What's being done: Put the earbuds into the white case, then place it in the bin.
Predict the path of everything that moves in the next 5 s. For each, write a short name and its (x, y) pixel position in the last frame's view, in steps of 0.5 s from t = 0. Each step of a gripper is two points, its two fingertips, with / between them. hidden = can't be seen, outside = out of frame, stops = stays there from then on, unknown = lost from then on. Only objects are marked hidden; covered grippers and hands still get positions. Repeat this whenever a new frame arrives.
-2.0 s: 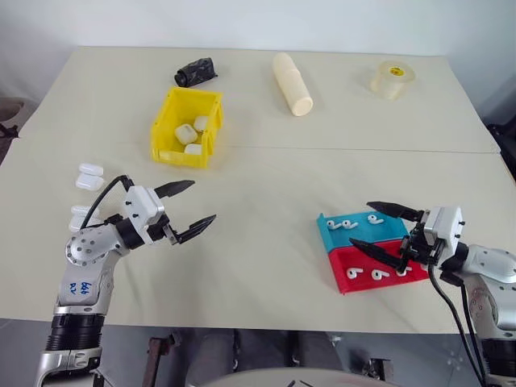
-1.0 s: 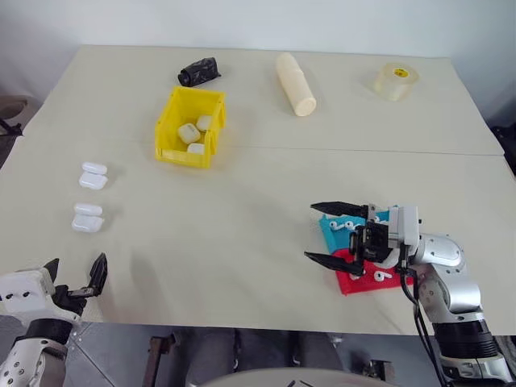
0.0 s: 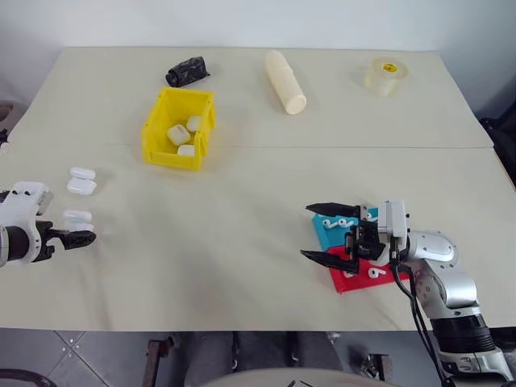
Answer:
white earbud case: (78, 224) (81, 223) (91, 220) (211, 217) (263, 229) (283, 237) (295, 246) (300, 243) stops
left gripper: (73, 213)/(96, 235) (79, 213)/(102, 233) (90, 218)/(108, 229) (206, 210)/(225, 238) (260, 212)/(272, 251) (281, 218)/(293, 259) (292, 226)/(304, 269) (297, 222)/(310, 265) stops
right gripper: (306, 207)/(300, 252) (306, 207)/(300, 251) (308, 210)/(301, 254) (360, 214)/(347, 256) (425, 239)/(398, 277) (428, 244)/(414, 284) (410, 257)/(417, 301) (405, 259)/(412, 292) (401, 262)/(406, 283) (406, 265)/(408, 279) (406, 268)/(406, 278)

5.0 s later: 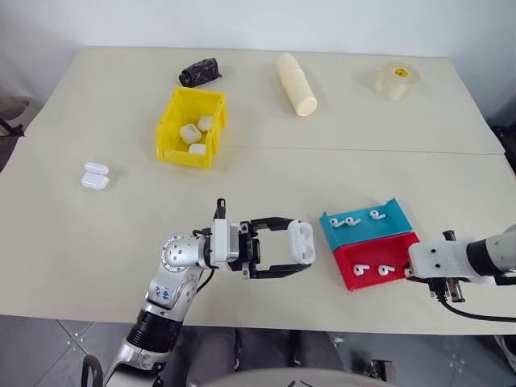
white earbud case: (302, 242) (285, 229) (277, 227) (281, 224) (283, 223) (285, 224) (281, 220) (290, 218) (295, 216) stops
white earbud: (411, 271) (355, 247) (313, 198) (296, 201) (289, 209) (290, 215) (284, 213) (292, 210) (298, 208) stops
left gripper: (298, 221)/(311, 264) (281, 210)/(295, 253) (274, 210)/(288, 251) (278, 209)/(291, 250) (279, 208)/(292, 248) (281, 208)/(294, 251) (277, 208)/(290, 241) (286, 205)/(300, 239) (291, 203)/(306, 237) stops
right gripper: (406, 268)/(406, 278) (352, 239)/(349, 252) (311, 189)/(305, 202) (296, 193)/(289, 205) (289, 200)/(283, 212) (327, 190)/(310, 230) (443, 210)/(418, 246) (405, 197)/(393, 233) (382, 198)/(380, 231) (377, 210)/(377, 224) (373, 210)/(372, 220)

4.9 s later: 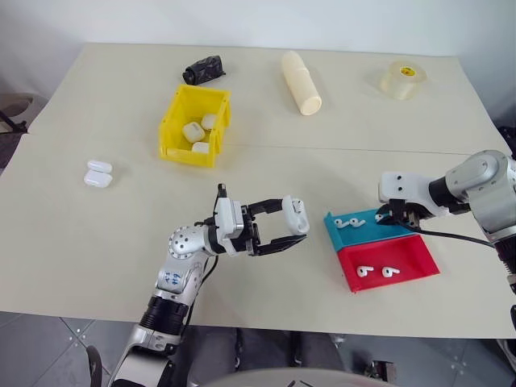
white earbud case: (295, 215) (293, 210) (295, 202) (298, 195) (298, 198) (296, 212) (294, 226) (281, 233) (214, 209) (180, 124) (189, 129)
white earbud: (298, 207) (296, 201) (298, 194) (301, 186) (302, 184) hidden hidden hidden hidden hidden hidden
white earbud: (381, 218) (361, 202) (338, 181) (317, 184) (308, 193) hidden hidden hidden hidden hidden hidden
left gripper: (292, 202)/(307, 236) (289, 196)/(304, 231) (291, 190)/(306, 223) (294, 185)/(310, 216) (295, 188)/(310, 219) (294, 200)/(304, 231) (294, 211)/(298, 244) (281, 217)/(284, 251) (209, 202)/(226, 223) (170, 127)/(197, 131) (173, 112)/(205, 121)
right gripper: (377, 213)/(377, 223) (357, 197)/(356, 208) (337, 175)/(333, 184) (317, 178)/(312, 187) (305, 193)/(300, 202) (295, 209)/(291, 216) (285, 225)/(283, 230) (310, 230)/(308, 234) (337, 212)/(329, 233) (338, 180)/(310, 216) (340, 182)/(313, 218)

